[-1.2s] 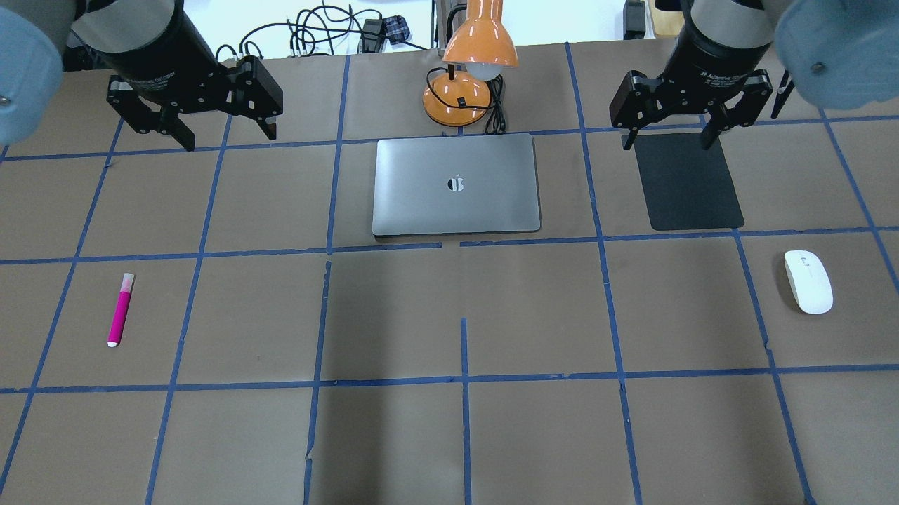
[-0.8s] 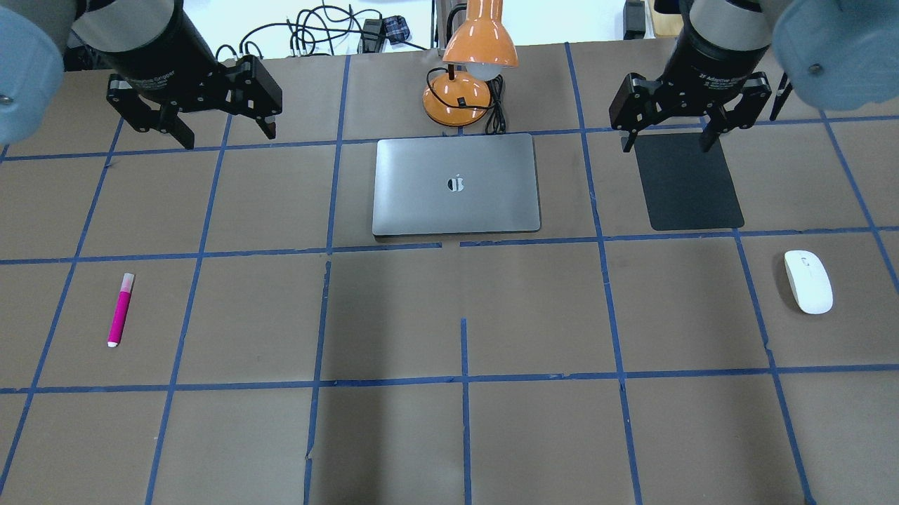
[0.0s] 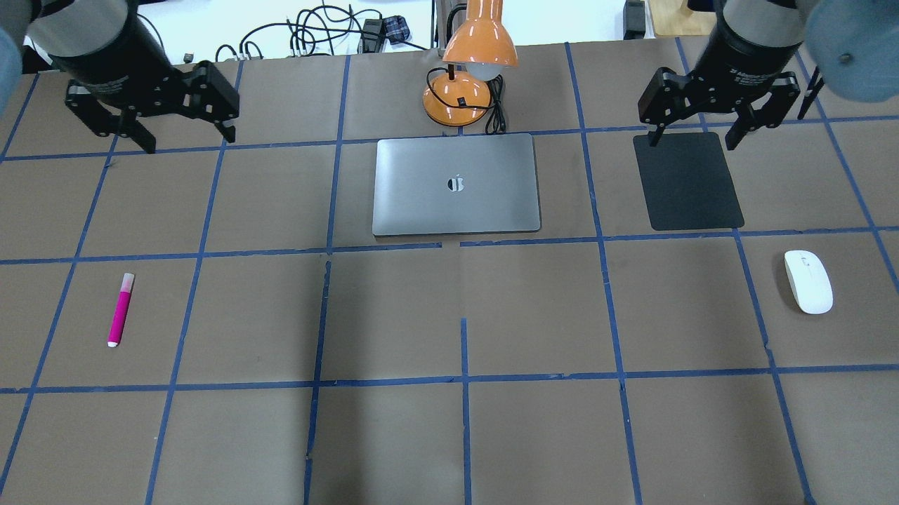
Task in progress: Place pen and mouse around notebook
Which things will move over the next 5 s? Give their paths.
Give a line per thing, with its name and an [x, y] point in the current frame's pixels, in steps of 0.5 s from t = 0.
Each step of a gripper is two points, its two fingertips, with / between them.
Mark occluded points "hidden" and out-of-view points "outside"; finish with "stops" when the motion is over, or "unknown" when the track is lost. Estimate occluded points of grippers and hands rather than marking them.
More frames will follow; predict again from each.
pink pen: [121, 310] [121, 310] [121, 310] [121, 310] [120, 310] [119, 310] [117, 310] [118, 305] [179, 278] [307, 281] [431, 287]
white computer mouse: [808, 281] [808, 281] [808, 281] [808, 281] [805, 281] [805, 277] [807, 254] [726, 198] [688, 181] [683, 183] [680, 185]
robot's left gripper: [155, 151]/[227, 141] [86, 214]/[144, 209] [111, 278]/[158, 278] [92, 308]/[138, 309] [106, 313]/[135, 313] [112, 313]/[132, 313] [115, 311]/[126, 310] [115, 308]/[124, 306] [176, 281]/[185, 277] [317, 270]/[323, 263] [427, 291]/[430, 283]
robot's right gripper: [656, 141]/[727, 145] [746, 169]/[819, 172] [762, 242]/[823, 241] [778, 280]/[835, 279] [780, 282]/[836, 282] [780, 283]/[818, 283] [794, 252]/[831, 251] [709, 189]/[742, 188] [670, 186]/[701, 185] [665, 181]/[711, 178] [669, 170]/[718, 167]

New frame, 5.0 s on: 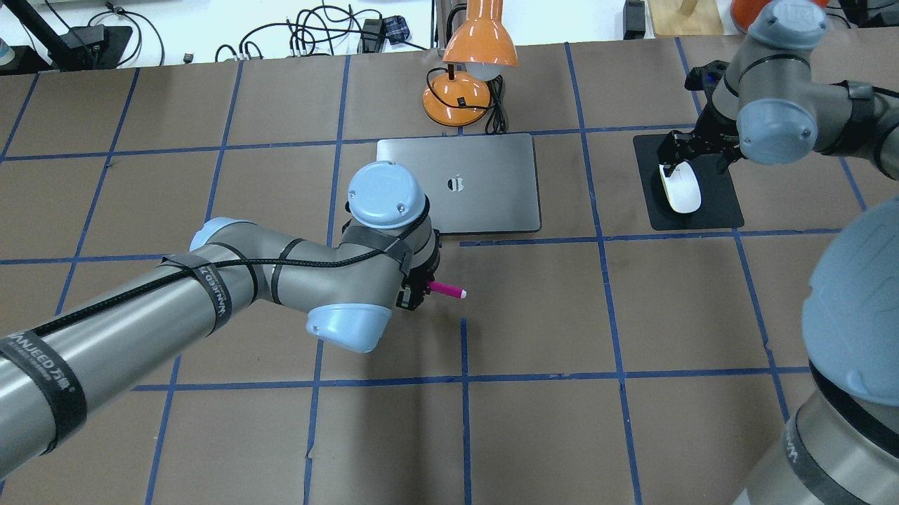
pink pen: [428, 286] [458, 300] stops
robot's left gripper: [422, 289]/[425, 280] [457, 305]/[459, 296] [457, 309]/[460, 295] [431, 313]/[451, 272] [349, 268]/[404, 239] [250, 208]/[320, 199] [208, 183]/[282, 177] stops
robot's right gripper: [668, 172]/[717, 169] [683, 144]/[737, 141] [652, 124]/[715, 122] [653, 125]/[727, 124] [657, 123]/[732, 122] [657, 121]/[733, 121] [653, 126]/[729, 127] [630, 135]/[708, 139] [623, 140]/[699, 143] stops

